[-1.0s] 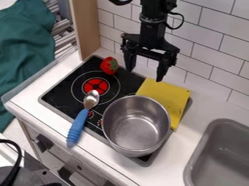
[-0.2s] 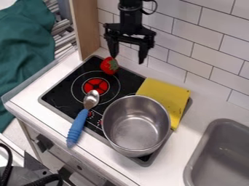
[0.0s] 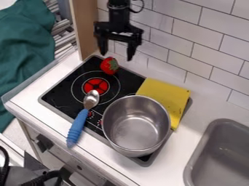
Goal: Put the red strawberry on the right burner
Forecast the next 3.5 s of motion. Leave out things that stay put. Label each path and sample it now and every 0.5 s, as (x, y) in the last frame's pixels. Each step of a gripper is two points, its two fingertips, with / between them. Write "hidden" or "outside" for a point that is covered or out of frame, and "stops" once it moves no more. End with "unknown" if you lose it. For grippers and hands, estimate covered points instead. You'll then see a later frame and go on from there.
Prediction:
red toy strawberry: (109, 66) (109, 66) (108, 67) (129, 65) (150, 63) (158, 70) (159, 83) (159, 96)
black robot gripper: (103, 55)/(129, 61) (95, 66)/(119, 73) (97, 75)/(116, 79) (116, 74)/(138, 79) (136, 72)/(159, 79) (145, 74)/(171, 82) (148, 79)/(175, 88) (150, 84)/(180, 94)

